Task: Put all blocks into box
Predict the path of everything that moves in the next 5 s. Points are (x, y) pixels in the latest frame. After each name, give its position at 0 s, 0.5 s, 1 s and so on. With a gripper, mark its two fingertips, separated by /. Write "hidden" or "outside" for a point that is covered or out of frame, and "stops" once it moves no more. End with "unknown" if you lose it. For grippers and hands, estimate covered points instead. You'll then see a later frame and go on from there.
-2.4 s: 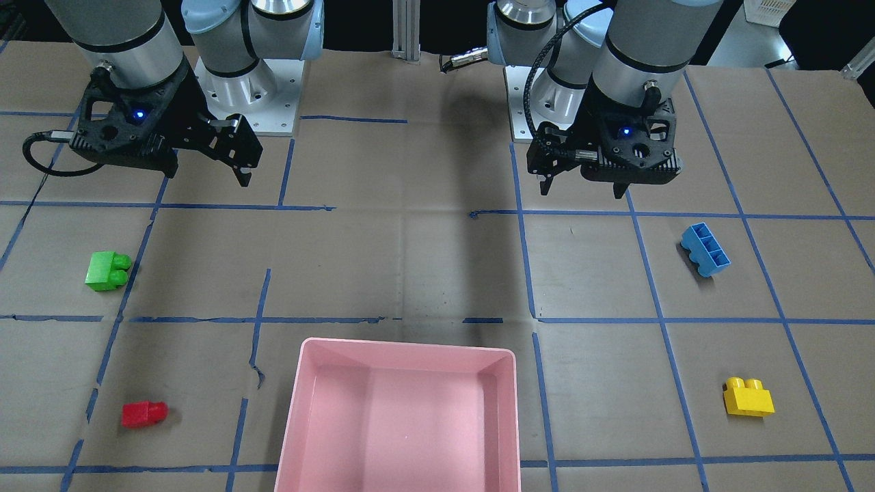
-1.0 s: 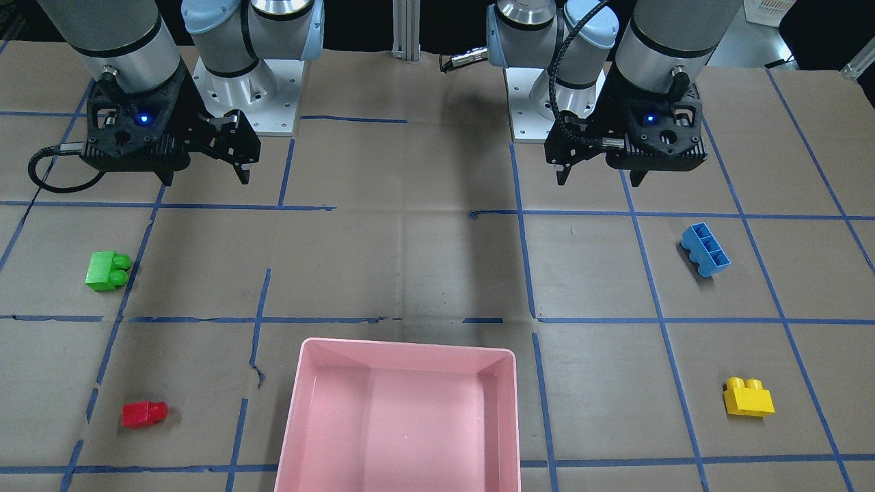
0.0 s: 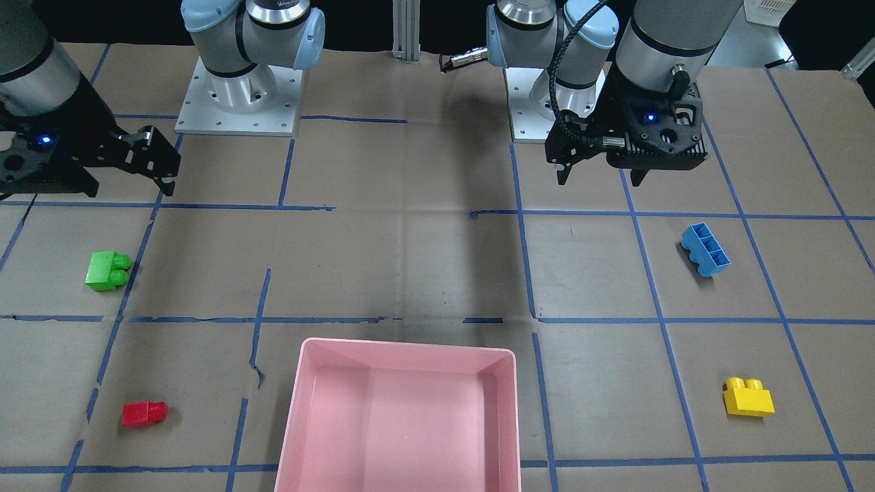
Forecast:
green block: (108, 271) (108, 271) (108, 271) (108, 271) (108, 271) (108, 271) (108, 271) (102, 273) (97, 276) (96, 256) (95, 237)
blue block: (704, 250) (704, 250) (704, 250) (704, 250) (704, 250) (704, 250) (705, 251) (715, 262) (725, 273) (631, 315) (538, 357)
robot's left gripper: (629, 182)/(562, 181) (632, 181)/(565, 179) (680, 191)/(615, 192) (748, 207)/(693, 213) (752, 235)/(708, 243) (724, 238)/(684, 243) (717, 239)/(683, 243) (708, 244)/(693, 245) (726, 262)/(709, 263) (693, 293)/(673, 294) (582, 320)/(559, 316)
robot's right gripper: (172, 192)/(102, 192) (104, 195)/(35, 192) (55, 204)/outside (94, 234)/(37, 238) (119, 248)/(67, 257) (132, 260)/(83, 265) (134, 265)/(87, 270) (128, 267)/(92, 270) (120, 269)/(87, 271) (101, 259)/(65, 261) (105, 232)/(65, 232)

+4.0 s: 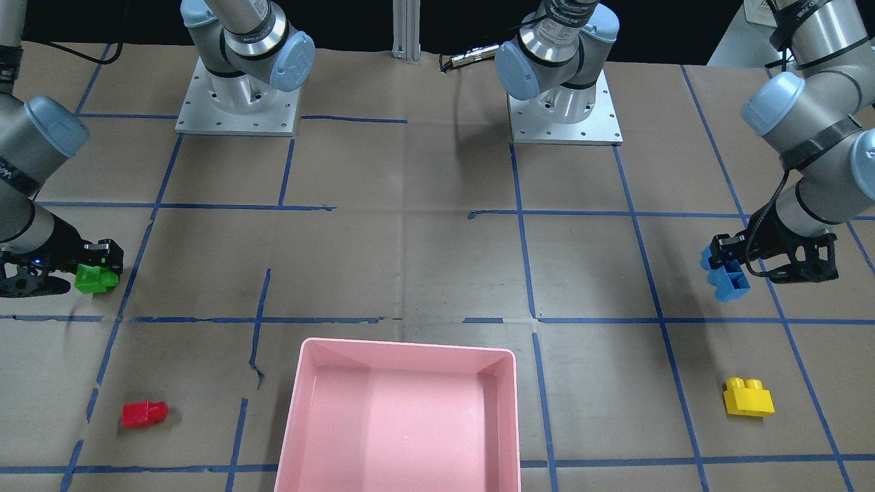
green block: (97, 276) (96, 256) (95, 237) (97, 222) (110, 225) (123, 228) (204, 277) (304, 339) (347, 384) (359, 399) (362, 400)
blue block: (725, 273) (631, 315) (538, 357) (459, 392) (434, 402) (409, 412) stops
robot's left gripper: (726, 262)/(709, 263) (693, 293)/(673, 294) (582, 320)/(559, 316) (470, 380)/(448, 372) (455, 401)/(425, 389) (552, 401)/(486, 384) (720, 377)/(658, 378) (802, 351)/(747, 351) (818, 368)/(765, 363) (803, 390)/(750, 364) (783, 403)/(748, 356)
robot's right gripper: (120, 269)/(87, 271) (101, 259)/(65, 261) (105, 232)/(65, 232) (133, 215)/(91, 212) (148, 213)/(105, 209) (155, 220)/(112, 216) (221, 263)/(178, 258) (339, 325)/(297, 320) (370, 371)/(328, 366) (372, 380)/(312, 372) (293, 387)/(227, 382)

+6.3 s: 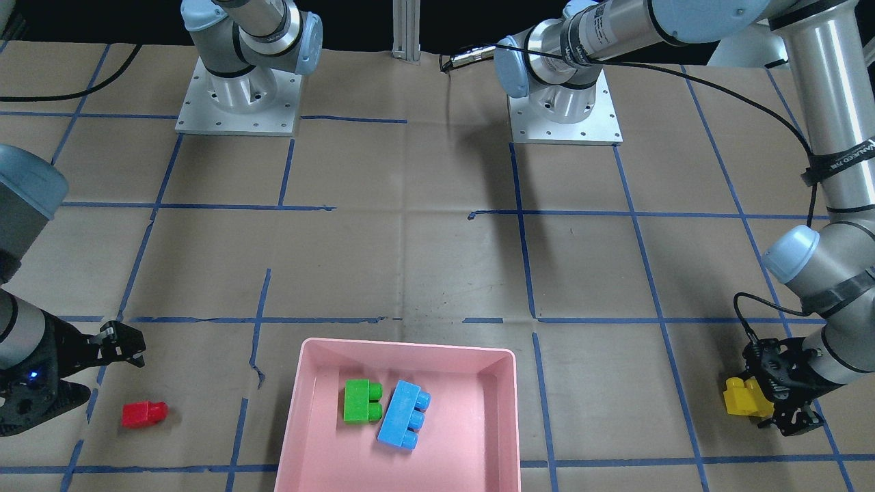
yellow block: (748, 398) (711, 399) (674, 400) (638, 402) (572, 432) (502, 467) (462, 487) stops
red block: (144, 413) (144, 413) (144, 413) (144, 413) (141, 419) (137, 425) (128, 431) (144, 429) (212, 415) (289, 403) (360, 401)
robot's left gripper: (762, 424)/(740, 379) (754, 422)/(738, 389) (756, 424)/(739, 390) (666, 427)/(652, 389) (523, 413)/(517, 381) (458, 423)/(458, 422) (467, 428)/(463, 399) (532, 359)/(517, 330) (601, 282)/(561, 253) (643, 229)/(583, 211) (644, 199)/(579, 185)
robot's right gripper: (140, 362)/(77, 389) (137, 367)/(89, 418) (140, 384)/(111, 442) (152, 383)/(132, 439) (152, 389)/(138, 432) (147, 408)/(140, 430) (125, 424)/(113, 448) (150, 414)/(130, 436) (237, 393)/(212, 406) (336, 386)/(311, 391) (379, 397)/(356, 399)

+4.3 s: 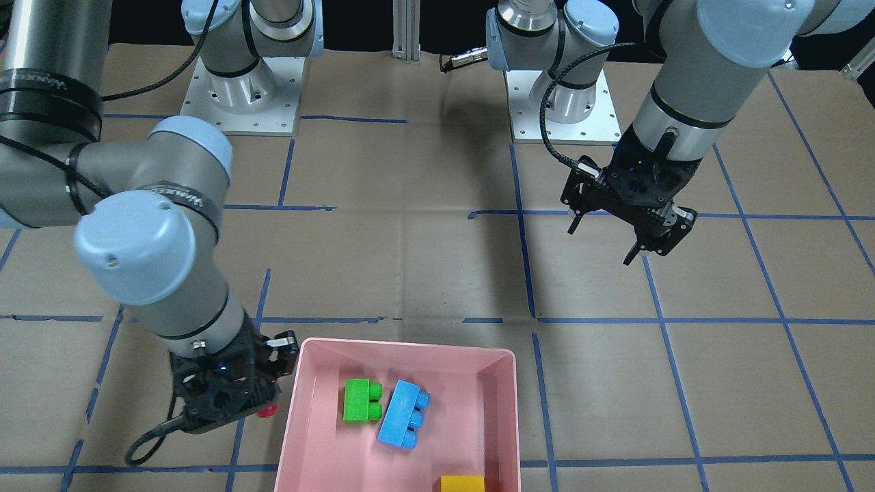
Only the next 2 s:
red block: (260, 406) (354, 398) (363, 409) (376, 398) (387, 387)
robot's left gripper: (635, 243)/(580, 221) (646, 205)/(580, 191) (644, 189)/(579, 177) (640, 190)/(575, 178) (635, 191)/(571, 180)
robot's right gripper: (307, 385)/(282, 392) (375, 394)/(351, 396) (385, 395)/(350, 397) (365, 361)/(300, 359) (293, 310)/(225, 300)

